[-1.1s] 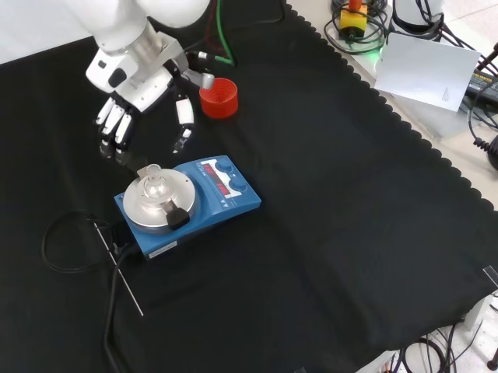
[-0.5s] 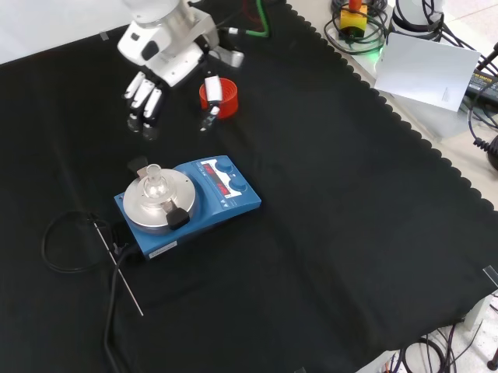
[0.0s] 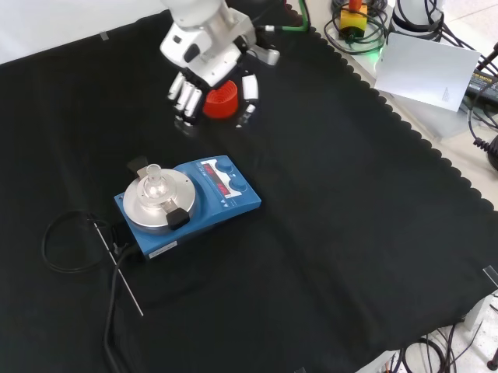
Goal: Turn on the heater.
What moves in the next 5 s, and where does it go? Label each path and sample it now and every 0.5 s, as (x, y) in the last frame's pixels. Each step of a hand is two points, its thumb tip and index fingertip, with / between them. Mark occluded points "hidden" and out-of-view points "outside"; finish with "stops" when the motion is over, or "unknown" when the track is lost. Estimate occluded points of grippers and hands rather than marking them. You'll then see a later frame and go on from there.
white and black five-fingered robot hand: (238, 126)/(189, 133) (258, 132)/(210, 142) (263, 136)/(221, 148) (265, 140)/(230, 155) (270, 145)/(233, 163) (274, 150)/(237, 171) (275, 153)/(239, 175) (274, 153)/(238, 176) (273, 154)/(237, 177) stops

